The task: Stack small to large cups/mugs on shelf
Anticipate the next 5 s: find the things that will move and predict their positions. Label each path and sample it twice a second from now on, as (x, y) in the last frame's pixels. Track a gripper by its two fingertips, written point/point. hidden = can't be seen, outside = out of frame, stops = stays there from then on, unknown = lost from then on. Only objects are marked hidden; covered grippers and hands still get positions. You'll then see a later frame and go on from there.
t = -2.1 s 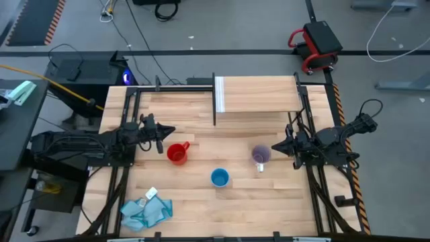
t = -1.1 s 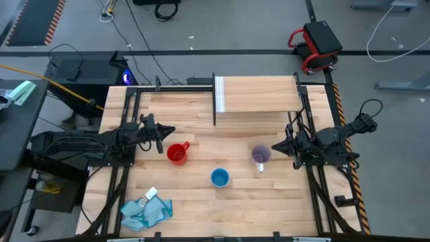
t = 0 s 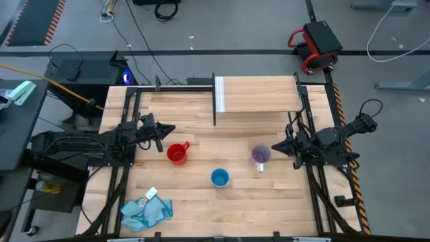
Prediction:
red mug: (177, 154) (177, 154) (177, 154) (177, 154) (177, 154) (179, 154) (188, 153) (193, 153) stops
robot's left gripper: (175, 126)/(176, 127) (175, 123)/(175, 124) (167, 131)/(167, 132) (175, 128)/(176, 129) (155, 133)/(157, 134) (163, 148)/(165, 151) (167, 149)/(171, 153) (175, 149)/(179, 153) (179, 132)/(183, 136) (183, 134)/(186, 138) (186, 130)/(189, 134)
robot's right gripper: (271, 147)/(271, 147) (276, 142)/(275, 141) (284, 135)/(284, 134) (289, 135)/(288, 133) (259, 136)/(258, 131) (241, 133)/(242, 129) (241, 135)/(241, 131) (235, 142)/(236, 137) (223, 146)/(223, 144) (210, 154)/(210, 154) (201, 156)/(201, 156)

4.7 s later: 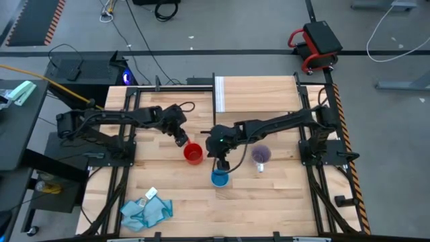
red mug: (193, 153) (195, 154) (198, 153) (200, 152) (202, 150) (204, 149) (204, 149) (204, 149) (204, 150) stops
robot's left gripper: (184, 132)/(187, 136) (187, 132)/(189, 136) (187, 136)/(189, 140) (188, 146)/(189, 150) (187, 138)/(189, 142) (186, 130)/(188, 134) (188, 129)/(190, 133) (191, 130)/(192, 134) (192, 136)/(193, 140) (192, 148)/(194, 151) (193, 156)/(194, 159)
robot's right gripper: (208, 157)/(208, 157) (201, 156)/(201, 156) (201, 149)/(201, 149) (202, 141)/(202, 141) (208, 142)/(208, 142) (216, 152)/(216, 152) (215, 145)/(215, 145) (215, 150)/(215, 150) (214, 143)/(214, 143) (218, 141)/(218, 141) (216, 154)/(216, 154)

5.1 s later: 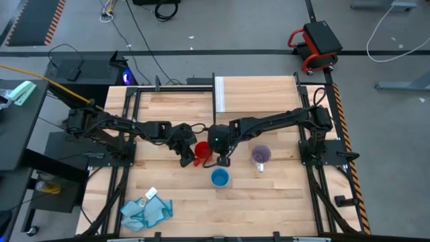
red mug: (204, 153) (204, 152) (207, 148) (208, 147) (208, 147) (208, 147) (208, 147) (209, 146) (213, 145) (218, 143) (224, 133)
robot's left gripper: (195, 156)/(196, 160) (198, 156)/(199, 160) (198, 157)/(199, 161) (197, 149)/(199, 153) (193, 128)/(196, 132) (198, 133)/(202, 138) (199, 133)/(203, 139) (199, 137)/(203, 143) (205, 136)/(208, 140) (210, 136)/(210, 137) (219, 123)/(219, 123)
robot's right gripper: (215, 152)/(215, 152) (214, 148)/(214, 148) (214, 147)/(214, 146) (215, 140)/(215, 140) (229, 141)/(229, 141) (239, 142)/(240, 140) (247, 145)/(247, 143) stops

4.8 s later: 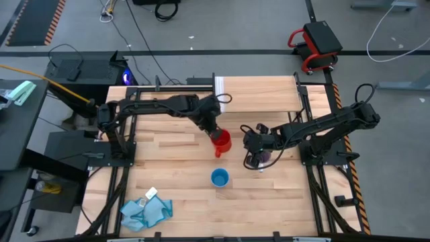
red mug: (221, 142) (229, 119) (230, 105) (229, 95) stops
robot's left gripper: (217, 131)/(217, 131) (222, 108)/(222, 108) (221, 92)/(221, 92) (222, 85)/(222, 85) (221, 85)/(221, 85) (222, 86)/(222, 86) (224, 85)/(224, 85) (224, 84)/(226, 86) (216, 75)/(219, 77) (209, 87)/(211, 89) (216, 88)/(218, 90)
robot's right gripper: (245, 148)/(245, 146) (249, 142)/(250, 141) (250, 130)/(250, 129) (243, 106)/(243, 106) (239, 102)/(239, 102) (239, 99)/(239, 99) (239, 98)/(239, 98) (240, 98)/(240, 98) (242, 97)/(242, 97) stops

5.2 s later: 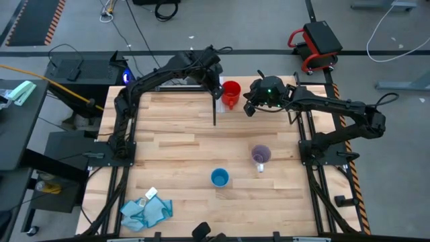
robot's left gripper: (218, 90)/(220, 91) (220, 91)/(222, 92) (212, 93)/(214, 94) (198, 102)/(200, 104) (197, 118)/(199, 121) (198, 147)/(199, 150) (212, 164)/(214, 168) (212, 169)/(215, 171) (218, 168)/(221, 170) (214, 167)/(217, 169) (212, 170)/(215, 172)
robot's right gripper: (244, 95)/(244, 95) (244, 95)/(244, 95) (247, 98)/(248, 98) (257, 104)/(257, 103) (262, 124)/(263, 124) (264, 140)/(264, 140) (265, 152)/(265, 151) (269, 153)/(269, 152) (269, 154)/(269, 151) (265, 156)/(266, 154) (263, 159)/(263, 157)

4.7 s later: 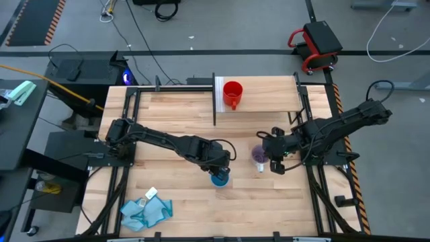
blue cup: (220, 178) (220, 178) (220, 177) (227, 168) (241, 144) (239, 115) (242, 106) (237, 127) (232, 148) (232, 157) (233, 159)
robot's left gripper: (213, 167)/(216, 169) (213, 172)/(216, 174) (214, 170)/(216, 171) (220, 166)/(220, 166) (234, 138)/(234, 139) (232, 108)/(232, 108) (236, 100)/(236, 100) (233, 107)/(233, 107) (229, 138)/(229, 138) (229, 149)/(229, 149) (230, 150)/(230, 150)
robot's right gripper: (264, 158)/(264, 155) (263, 160)/(263, 157) (262, 160)/(262, 157) (264, 157)/(264, 154) (265, 147)/(265, 144) (263, 119)/(264, 118) (262, 108)/(262, 107) (265, 112)/(265, 112) (268, 136)/(268, 136) (269, 157)/(269, 156) (264, 167)/(264, 166)

